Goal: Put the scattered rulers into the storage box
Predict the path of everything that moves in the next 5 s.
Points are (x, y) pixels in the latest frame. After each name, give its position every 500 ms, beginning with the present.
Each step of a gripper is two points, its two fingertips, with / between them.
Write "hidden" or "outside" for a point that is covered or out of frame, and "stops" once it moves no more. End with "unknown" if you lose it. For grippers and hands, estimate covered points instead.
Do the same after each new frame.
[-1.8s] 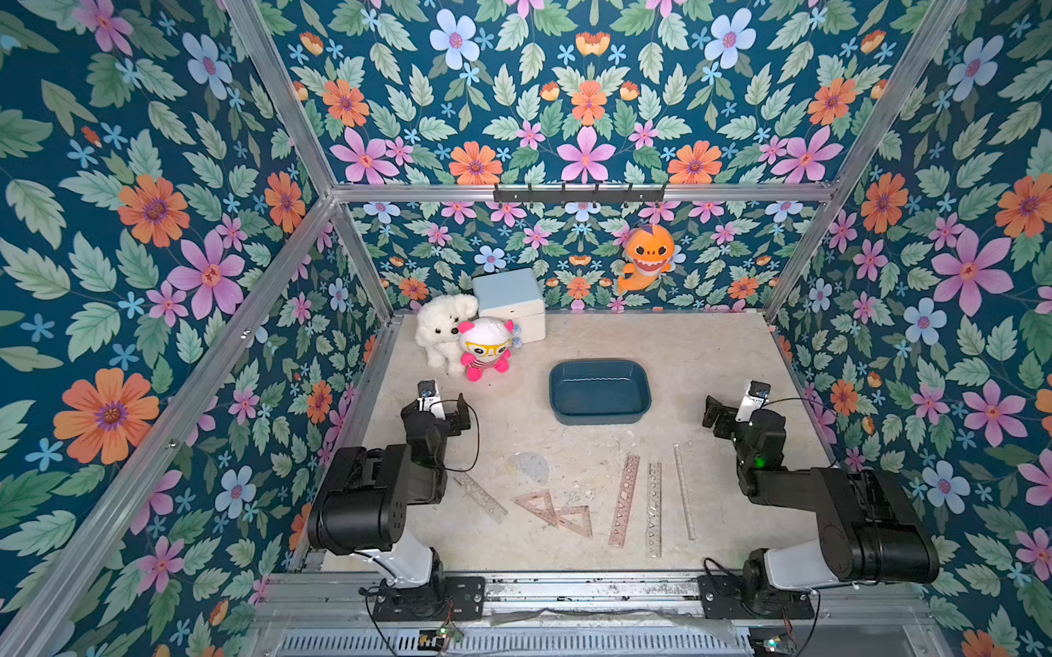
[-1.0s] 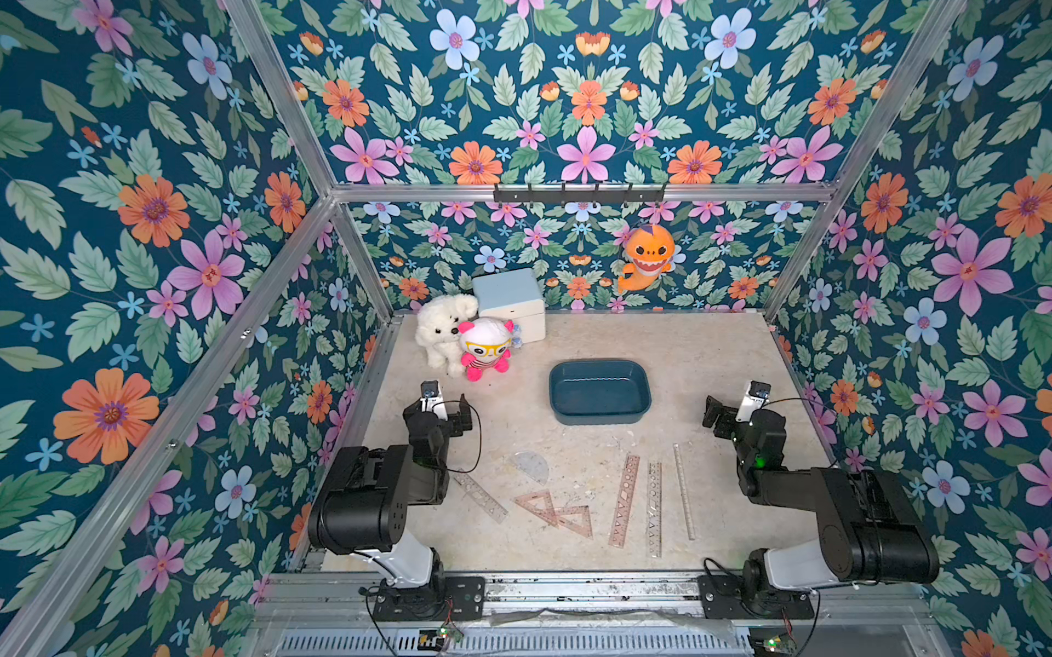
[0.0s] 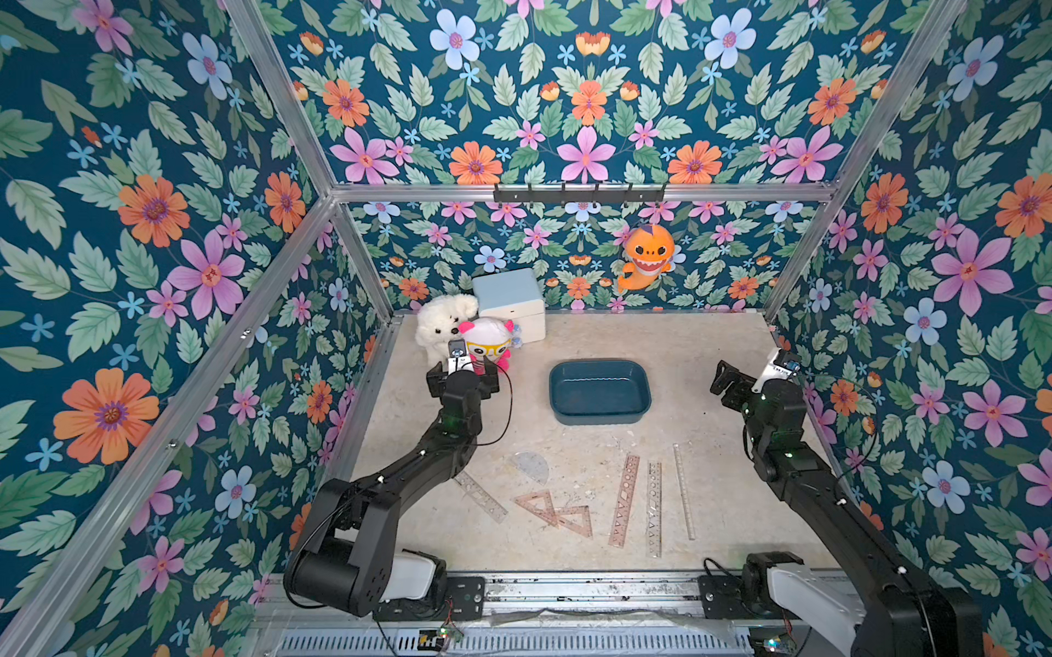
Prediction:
thin clear ruler: (684, 491) (684, 491) (684, 491) (683, 491) (681, 490) (681, 487) (671, 443) (628, 366) (600, 363) (595, 384) (596, 399)
left gripper: (432, 370)/(491, 363) (465, 377)/(518, 371) (513, 365)/(542, 363) (531, 372)/(548, 380) (543, 376)/(551, 391) (544, 376)/(552, 391) (542, 371)/(550, 386) (530, 365)/(538, 379) stops
right gripper: (720, 363)/(769, 374) (694, 430)/(721, 425) (679, 471)/(695, 460) (676, 477)/(692, 470) (673, 479)/(688, 477) (674, 476)/(685, 476) (667, 433)/(676, 433) (625, 361)/(633, 365) (597, 362)/(605, 367) (592, 381)/(600, 386) (588, 377)/(602, 386)

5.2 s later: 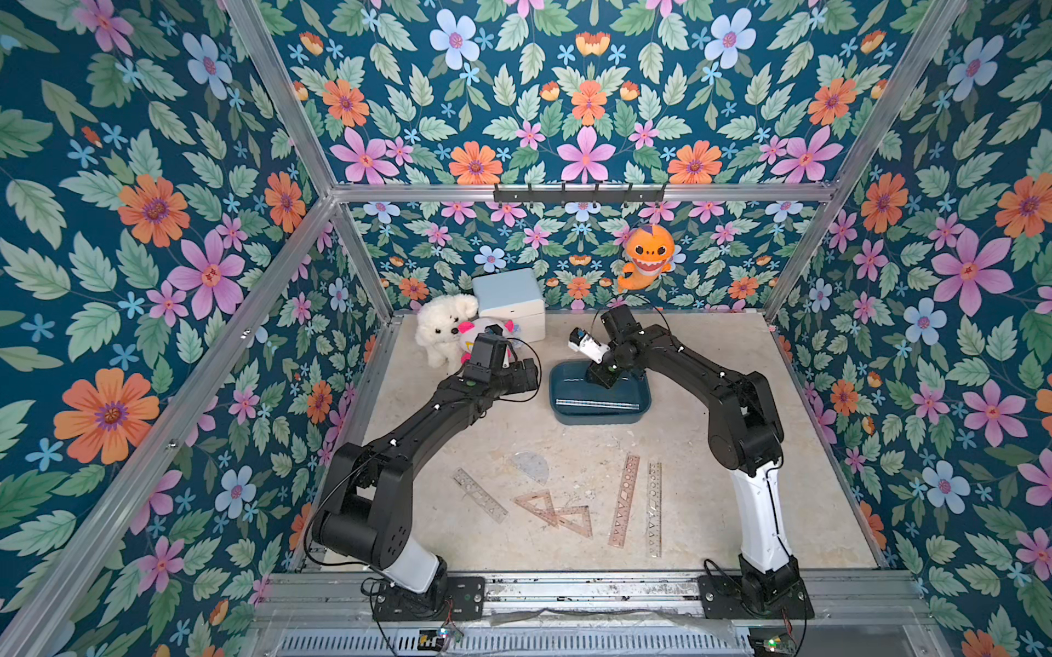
left gripper: (528, 363)/(536, 376) (545, 380)/(550, 392) (553, 392)/(556, 401) (556, 394)/(559, 402) (556, 394)/(559, 402) (556, 394)/(559, 402) (556, 394)/(559, 402) (556, 394)/(559, 402) (556, 393)/(559, 401) (556, 380)/(559, 392) (564, 398)/(567, 411)
right gripper: (587, 376)/(603, 386) (592, 398)/(610, 400) (590, 408)/(607, 406) (585, 402)/(601, 400) (583, 393)/(599, 392) (587, 398)/(604, 396) (595, 397)/(611, 395) (595, 393)/(612, 391) (592, 389)/(608, 388) (598, 382)/(617, 380) (621, 407)/(633, 400)

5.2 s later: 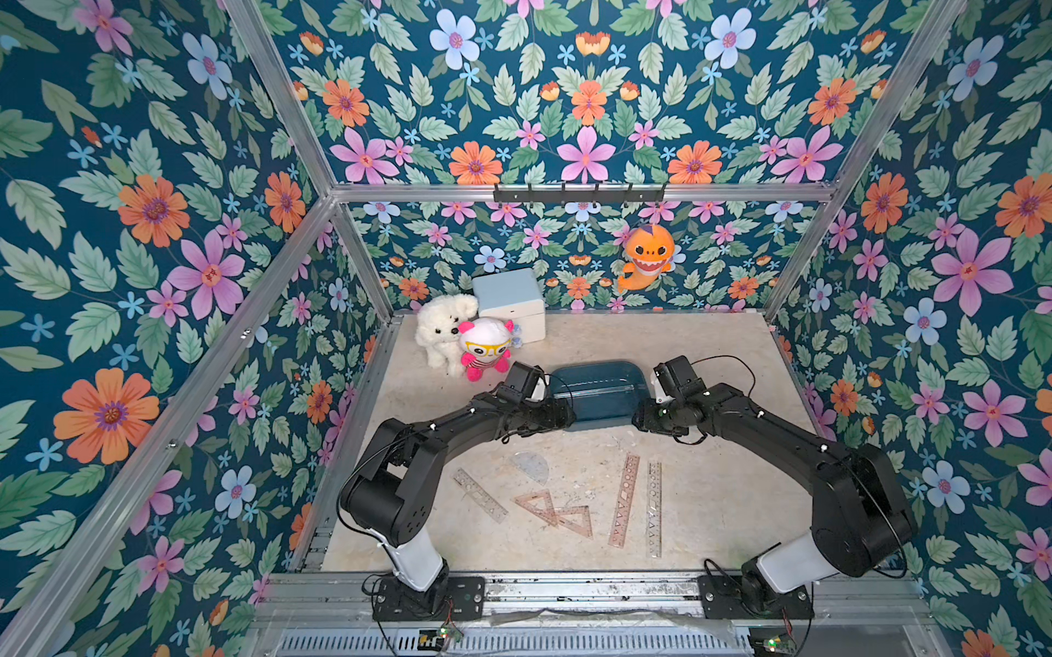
left gripper: (569, 407)/(570, 420) (578, 396)/(579, 409) (577, 384)/(577, 397) (574, 407)/(573, 421) (578, 436)/(575, 452) (583, 441)/(579, 457) (584, 439)/(580, 455) (585, 439)/(582, 455) (597, 455)/(591, 467) (610, 473)/(602, 481) (613, 479)/(606, 486)
right gripper: (633, 420)/(641, 411) (622, 416)/(631, 406) (619, 414)/(627, 403) (616, 451)/(624, 437) (612, 491)/(620, 475) (610, 499)/(618, 483) (605, 497)/(615, 481) (601, 488)/(611, 473) (607, 490)/(616, 476) (614, 495)/(621, 480) (614, 497)/(621, 484)

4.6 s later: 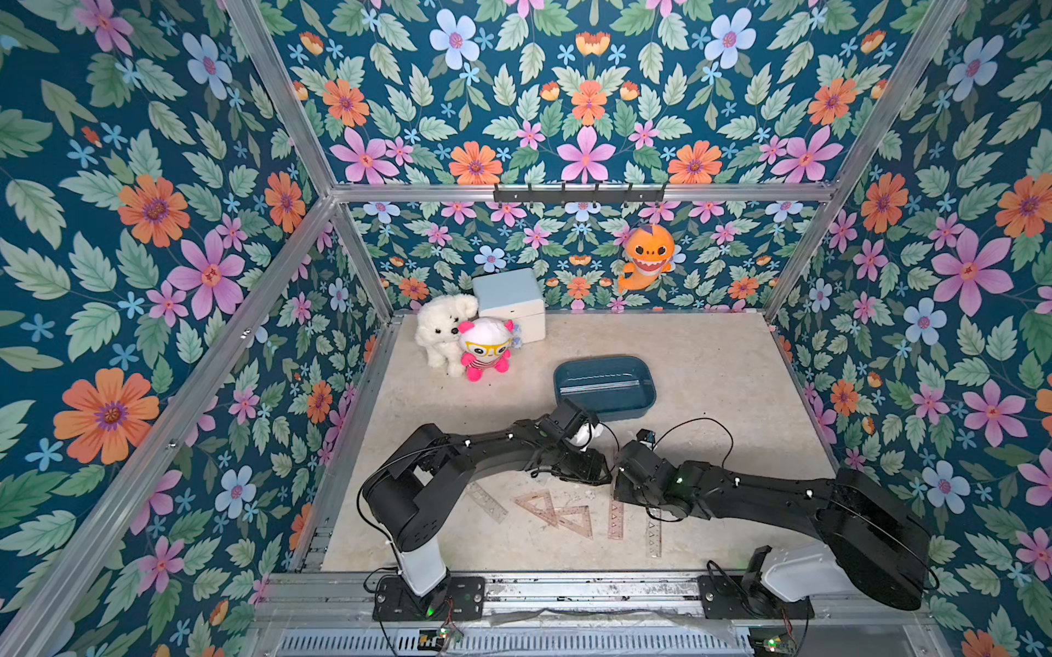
right gripper: (613, 496)/(620, 481) (615, 498)/(621, 485) (613, 496)/(620, 483) (633, 478)/(633, 461) (635, 474)/(631, 460) (620, 487)/(617, 478) (623, 491)/(620, 482) stops

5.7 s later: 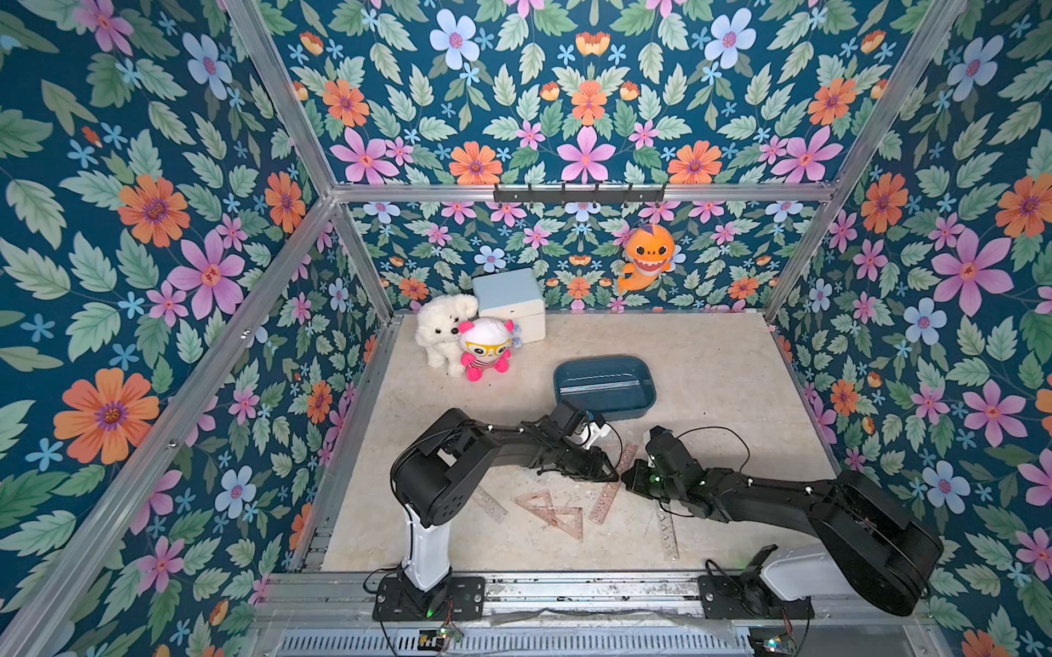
pink straight ruler: (613, 483) (616, 483) (615, 481) (612, 478) (610, 475) (609, 464) (608, 450) (615, 453) (616, 443) (612, 391) (592, 377)
left gripper: (620, 475)/(613, 481) (620, 476)/(613, 481) (619, 475)/(613, 480) (619, 474)/(612, 479) (618, 473)/(612, 478) (616, 460)/(610, 465) (613, 443)/(608, 448) (618, 448)/(613, 453) (614, 438)/(609, 445) (587, 396)/(580, 411) (566, 391)/(561, 408)
right gripper: (625, 485)/(621, 476) (623, 479)/(620, 471) (622, 480)/(618, 472) (620, 482)/(617, 474) (618, 484)/(615, 476) (632, 463)/(626, 452) (649, 435)/(641, 420) (639, 419)/(634, 407) (639, 404)/(636, 397) (648, 361)/(644, 353) (623, 361)/(621, 353)

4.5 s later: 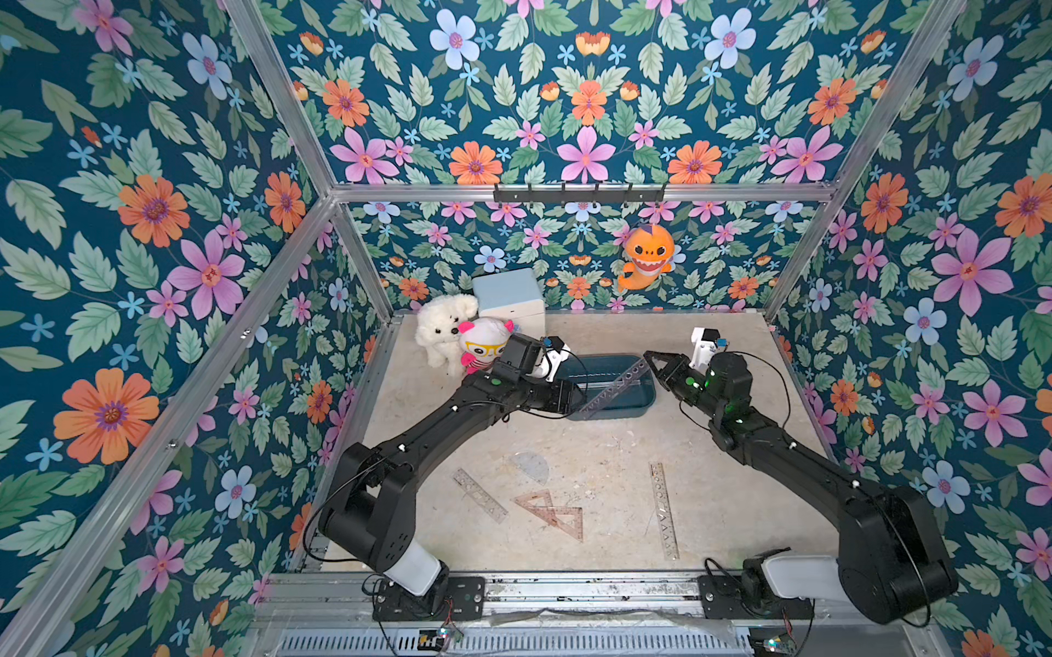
pink straight ruler: (612, 391) (592, 377) (582, 374) (587, 376) stops
clear stencil ruler: (664, 509) (664, 509) (664, 509) (664, 509) (664, 509) (664, 509) (664, 507) (655, 492) (625, 468) stops
left gripper: (587, 396)/(580, 411) (566, 391)/(561, 408) (559, 391)/(556, 409) (559, 391)/(556, 409) (564, 396)/(561, 414) (586, 415)/(581, 433) (607, 432)/(600, 450) (607, 434)/(600, 452) (603, 436)/(596, 452) (609, 446)/(602, 456) (615, 453)/(608, 462)
right gripper: (648, 361)/(644, 353) (623, 361)/(621, 353) (613, 368)/(612, 360) (613, 357)/(614, 341) (620, 373)/(623, 352) (628, 443)/(637, 439) (634, 510)/(649, 522) (628, 504)/(642, 513) (610, 474)/(622, 487) (626, 487)/(633, 474) (626, 483)/(630, 470)

